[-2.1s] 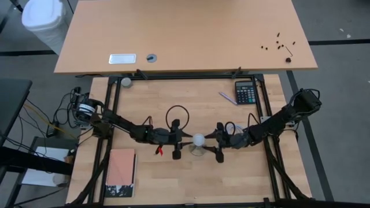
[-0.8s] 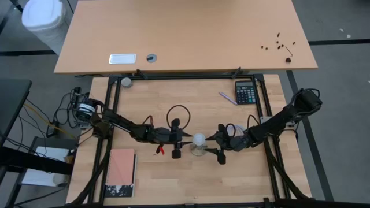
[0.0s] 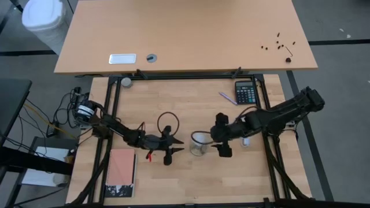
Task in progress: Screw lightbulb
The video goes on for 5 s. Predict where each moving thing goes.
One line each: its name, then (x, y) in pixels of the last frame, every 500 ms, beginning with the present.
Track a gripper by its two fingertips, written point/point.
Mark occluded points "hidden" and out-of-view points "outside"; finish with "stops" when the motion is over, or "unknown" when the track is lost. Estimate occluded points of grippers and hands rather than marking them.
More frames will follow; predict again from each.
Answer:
robot's left gripper: (184, 143)/(184, 149) (184, 141)/(184, 147) (177, 139)/(178, 144) (185, 143)/(186, 149) (191, 141)/(192, 147) (194, 140)/(197, 151) (195, 140)/(197, 151) (197, 140)/(200, 152) stops
robot's right gripper: (212, 146)/(211, 133) (208, 148)/(204, 132) (203, 148)/(199, 131) (201, 148)/(197, 132) (199, 148)/(195, 132) (198, 148)/(194, 132) (197, 147)/(194, 131) (197, 147)/(195, 131) (196, 148)/(193, 132) (196, 148)/(193, 132) (197, 150)/(193, 135)

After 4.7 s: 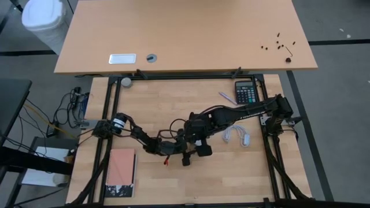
robot's right gripper: (195, 149)/(192, 133) (197, 151)/(194, 135) (197, 150)/(193, 135) (197, 150)/(193, 135) (199, 151)/(196, 137) (199, 153)/(196, 139) (199, 152)/(196, 139) (200, 150)/(197, 141) (202, 152)/(197, 142) (201, 151)/(197, 141) (197, 151)/(200, 142)

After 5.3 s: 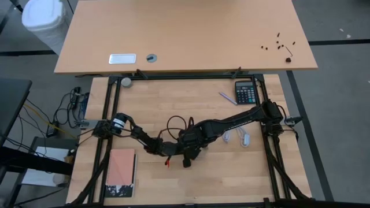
robot's right gripper: (194, 149)/(201, 142) (194, 147)/(203, 142) (194, 146)/(204, 139) (193, 146)/(202, 137) (193, 148)/(201, 137) (195, 149)/(199, 136) (199, 148)/(199, 134) (200, 149)/(199, 135) stops

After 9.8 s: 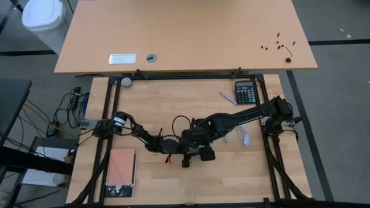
robot's right gripper: (200, 150)/(198, 139) (199, 155)/(196, 144) (201, 158)/(197, 147) (201, 158)/(198, 148) (200, 158)/(201, 147) (199, 157)/(203, 147) (197, 158)/(201, 147) (201, 156)/(205, 145) (204, 158)/(208, 146) (204, 155)/(207, 144) (205, 158)/(208, 146)

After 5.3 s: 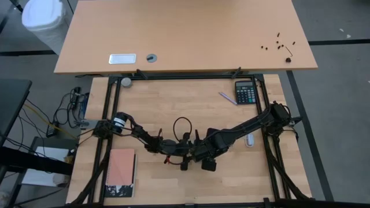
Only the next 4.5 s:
robot's right gripper: (207, 159)/(209, 145) (208, 158)/(210, 144) (207, 156)/(210, 142) (206, 157)/(209, 143) (202, 158)/(205, 145) (199, 157)/(202, 144) (202, 155)/(204, 143) (203, 155)/(205, 144) (204, 151)/(206, 139) (205, 155)/(207, 143)

